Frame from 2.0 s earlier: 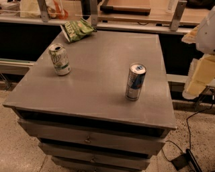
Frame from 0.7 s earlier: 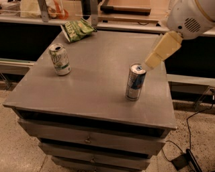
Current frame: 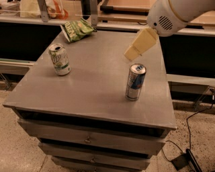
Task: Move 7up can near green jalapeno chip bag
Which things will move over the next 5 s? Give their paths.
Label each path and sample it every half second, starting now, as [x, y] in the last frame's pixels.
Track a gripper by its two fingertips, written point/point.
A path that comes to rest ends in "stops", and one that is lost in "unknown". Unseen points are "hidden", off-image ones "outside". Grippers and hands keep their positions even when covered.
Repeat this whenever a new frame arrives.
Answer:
robot gripper with yellow fingers: [126, 60]/[148, 21] [114, 55]/[138, 21] [98, 50]/[122, 20] [91, 51]/[113, 22] [82, 55]/[99, 25] [78, 58]/[96, 26] [75, 61]/[94, 29] [70, 68]/[88, 37] [66, 72]/[82, 43] [61, 74]/[78, 45] [57, 72]/[73, 47]

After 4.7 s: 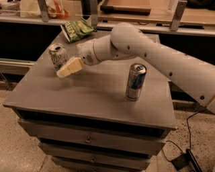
white and green 7up can: [60, 60] [59, 60] [58, 59] [60, 59] [69, 57] [77, 49] [84, 41] [89, 35] [91, 34] [90, 32] [90, 32]
robot gripper with yellow fingers: [59, 75]/[77, 46] [56, 71]/[71, 48] [52, 68]/[64, 49] [51, 64]/[62, 50] [59, 62]/[71, 48] [69, 54]/[81, 40] [76, 45]/[87, 33] [81, 39]/[92, 27] [83, 38]/[94, 27] [82, 35]/[93, 26] [82, 34]/[92, 25]

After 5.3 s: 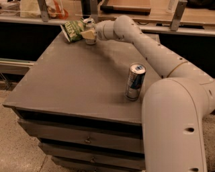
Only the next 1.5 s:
robot gripper with yellow fingers: [82, 34]/[92, 25] [84, 33]/[94, 25] [82, 35]/[95, 23] [79, 38]/[95, 21]

